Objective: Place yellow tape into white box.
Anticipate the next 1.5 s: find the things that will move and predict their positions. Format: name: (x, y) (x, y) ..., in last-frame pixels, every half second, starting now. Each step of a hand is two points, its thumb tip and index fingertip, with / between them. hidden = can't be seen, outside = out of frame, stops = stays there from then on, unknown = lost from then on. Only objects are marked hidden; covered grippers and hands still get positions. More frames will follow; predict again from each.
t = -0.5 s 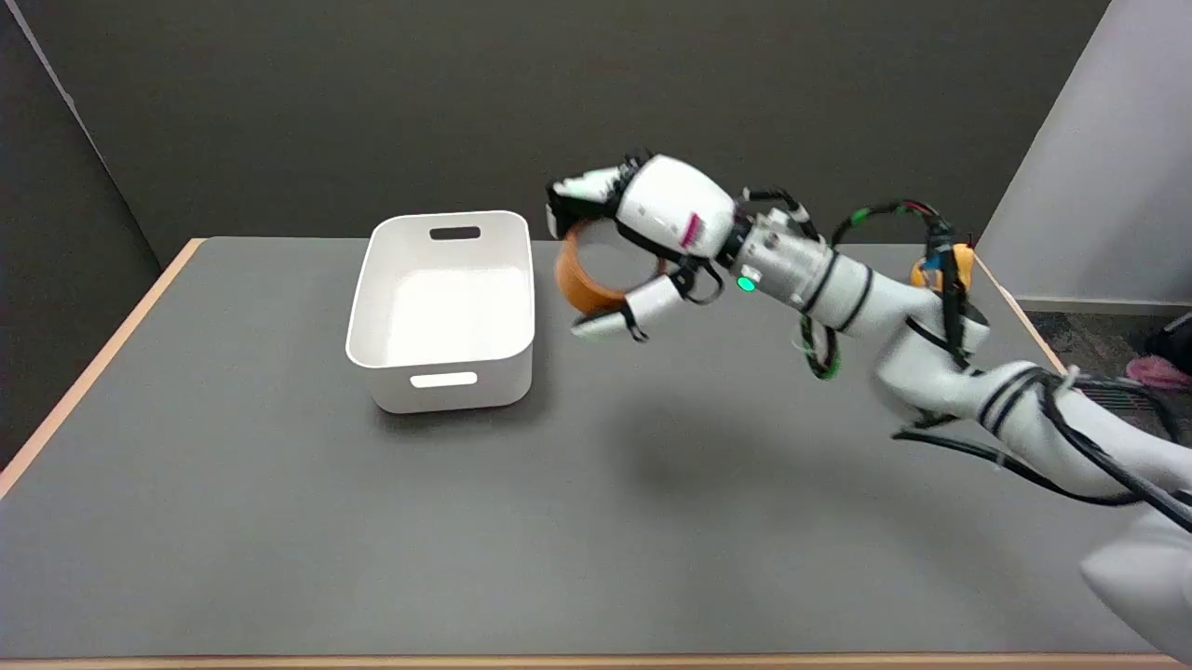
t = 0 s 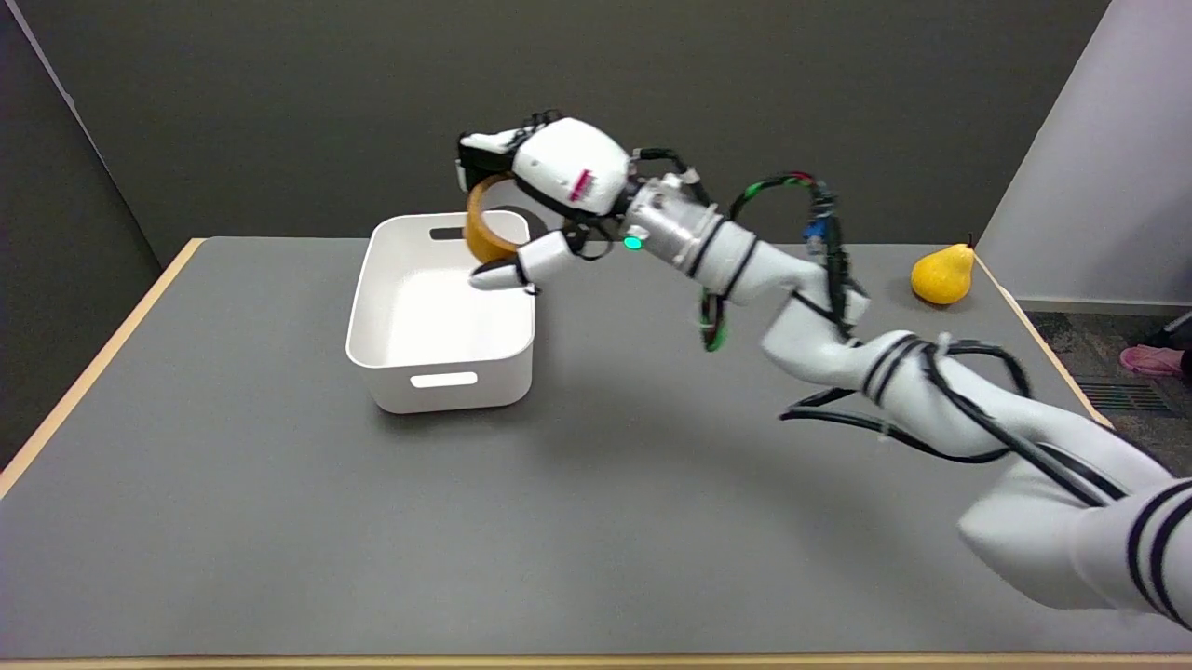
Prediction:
yellow tape roll: (507, 222) (441, 262) (423, 352) (423, 352)
white robot hand: (473, 279)/(466, 186) (397, 313)/(402, 227) (384, 307)/(354, 184) (525, 192)/(527, 86)

